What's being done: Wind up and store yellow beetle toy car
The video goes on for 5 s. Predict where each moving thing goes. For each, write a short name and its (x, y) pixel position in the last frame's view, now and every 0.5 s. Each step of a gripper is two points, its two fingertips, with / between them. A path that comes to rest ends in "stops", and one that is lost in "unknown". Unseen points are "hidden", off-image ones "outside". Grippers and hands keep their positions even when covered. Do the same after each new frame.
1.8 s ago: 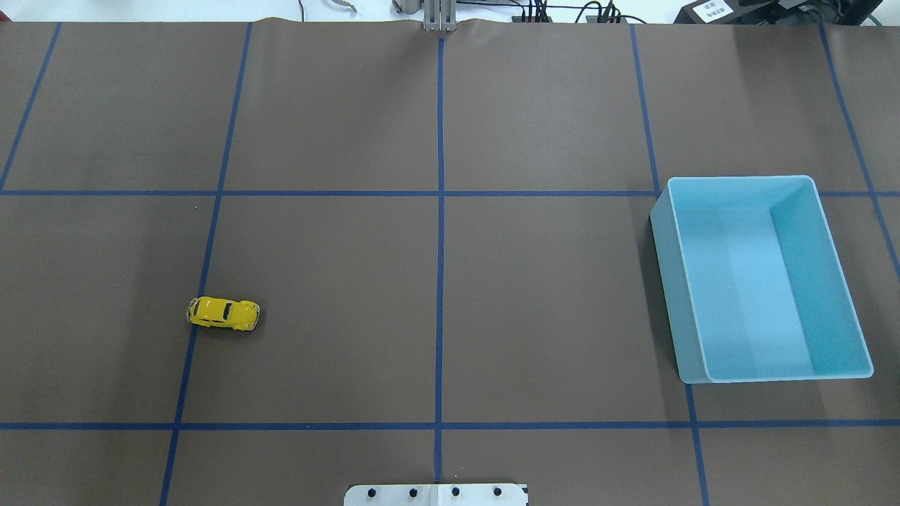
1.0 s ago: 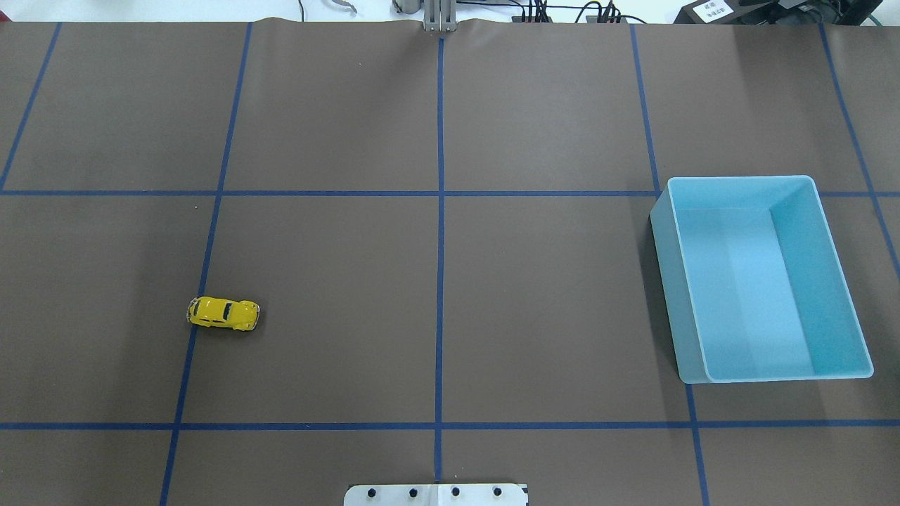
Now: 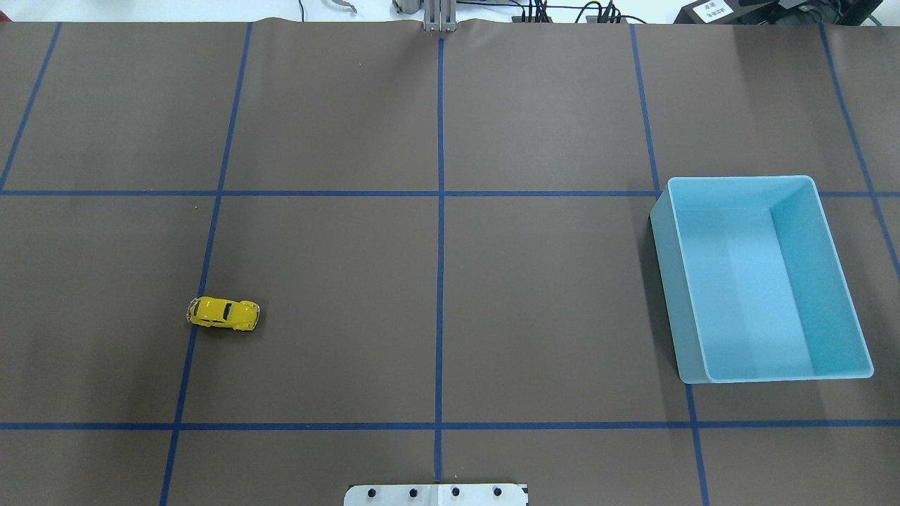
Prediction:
robot's left gripper: outside outside/(15, 241) (133, 247)/(153, 288) (212, 283)/(222, 334) (212, 290)/(201, 345) (216, 282)/(204, 336) (234, 283)/(226, 336) (247, 304)/(236, 356) (249, 301)/(234, 353) (247, 296)/(234, 346) (242, 288)/(232, 337)

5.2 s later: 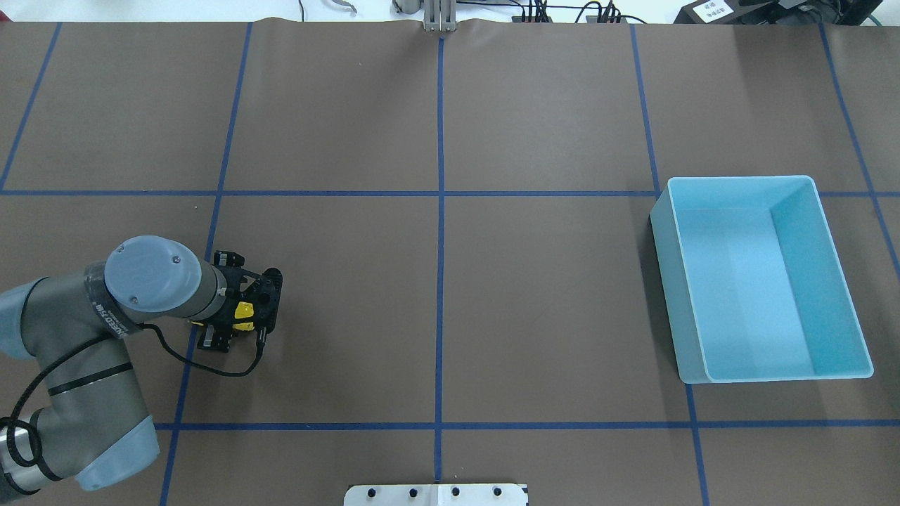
yellow beetle toy car: (224, 313) (224, 313) (224, 313) (224, 313) (224, 307) (226, 291) (230, 284) (234, 286) (231, 289) (226, 292) (223, 293)
robot's left gripper: (244, 285)/(235, 334) (252, 289)/(242, 335) (249, 295)/(240, 338) (248, 300)/(241, 334) (247, 295)/(242, 324) (245, 273)/(240, 301) (257, 267)/(253, 295) (259, 276)/(255, 304) (254, 280)/(250, 308) stops

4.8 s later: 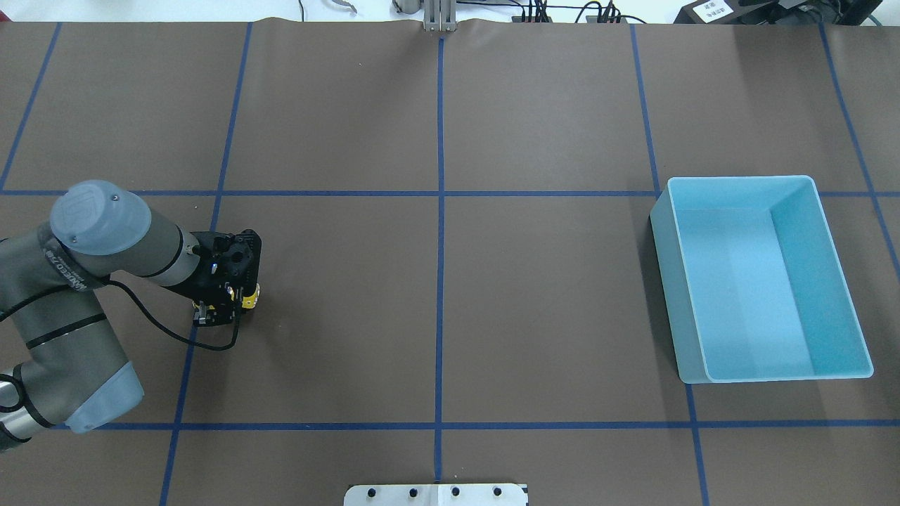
yellow beetle toy car: (224, 292) (222, 294) (220, 295) (209, 296) (197, 295) (190, 297) (178, 301) (171, 301) (160, 303) (149, 305) (143, 304)
robot's left gripper: (249, 284)/(245, 311) (248, 284)/(244, 312) (244, 286)/(240, 313) (234, 289)/(229, 316) (223, 287)/(219, 314) (213, 290)/(209, 317) (204, 293)/(199, 320) (197, 293)/(192, 320) (186, 295)/(180, 323) (176, 298)/(171, 325) (170, 296)/(164, 323)

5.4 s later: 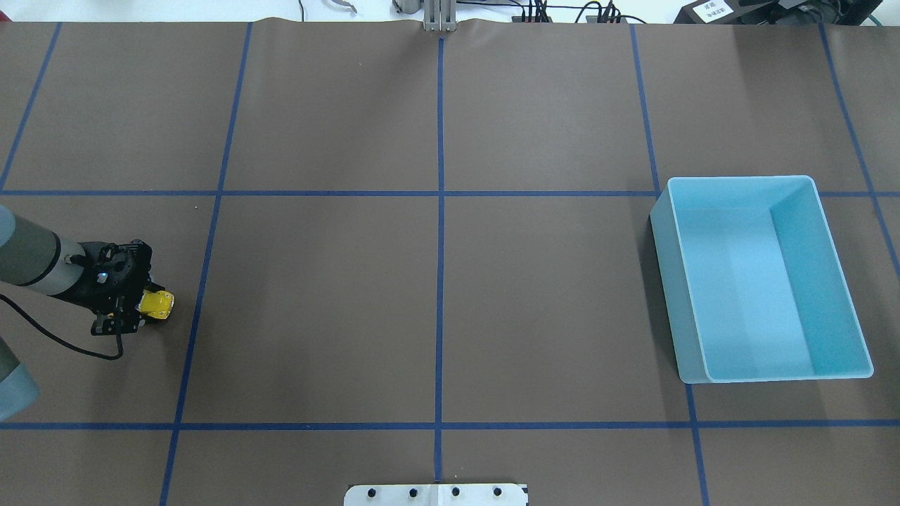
yellow beetle toy car: (138, 302) (188, 307) (391, 321) (572, 334) (630, 337) stops
robot's left gripper: (165, 295)/(159, 322) (159, 276)/(148, 326) (115, 248)/(109, 298) outside/(4, 251) outside outside outside outside stops
robot's right gripper: outside outside outside outside outside (883, 127)/outside (755, 173)/(798, 128) (704, 247)/(713, 189) (660, 294)/(656, 239) (662, 336)/(654, 280) (656, 353)/(647, 298)

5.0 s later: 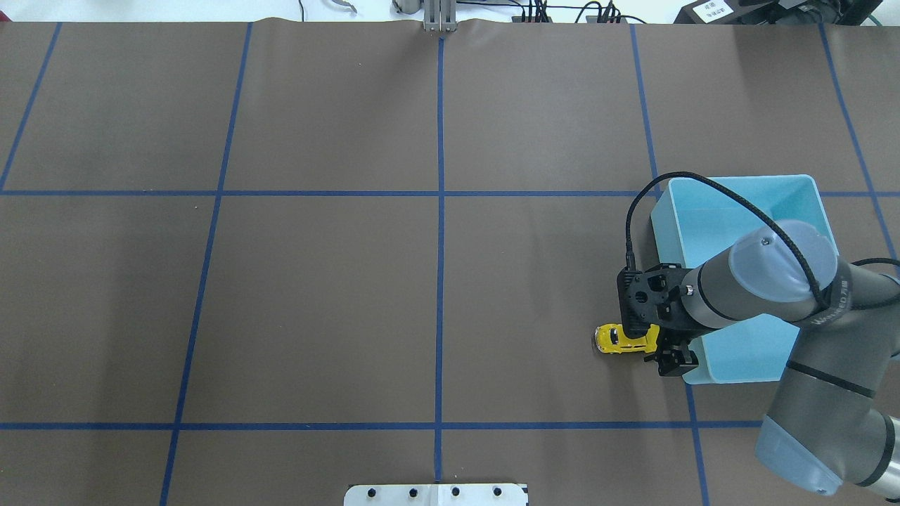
yellow beetle toy car: (630, 337) (630, 337) (629, 337) (628, 337) (647, 321) (695, 282) (742, 243) (769, 230) (766, 257) (758, 273) (747, 290)
robot's right gripper: (657, 351)/(648, 296) (648, 362)/(640, 307) (642, 366)/(633, 313) (639, 369)/(631, 318) (628, 352)/(624, 324) (653, 316)/(652, 286) (755, 241)/(756, 209) (791, 238)/(784, 209) (774, 265)/(766, 240) (763, 287)/(755, 262) (754, 300)/(741, 258)

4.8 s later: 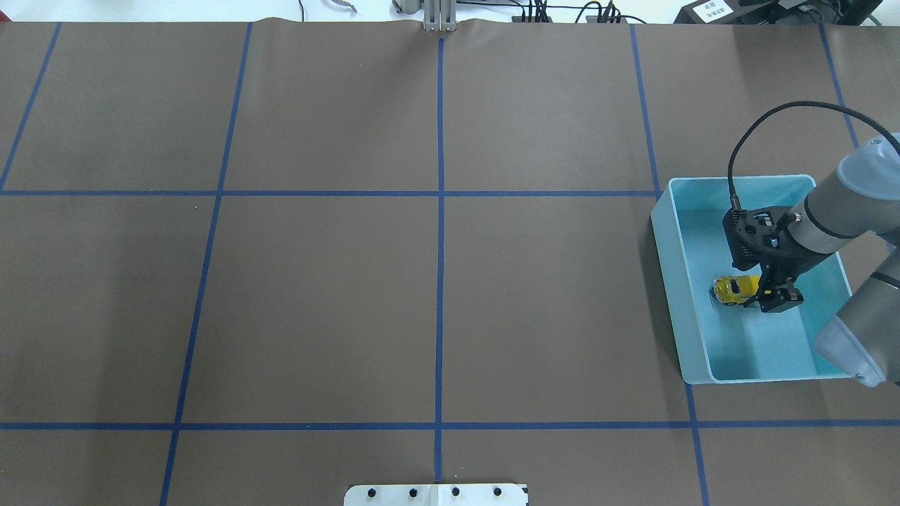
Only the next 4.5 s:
robot's right gripper: (756, 297)/(746, 263) (755, 294)/(738, 244) (829, 230)/(823, 173) outside outside outside stops

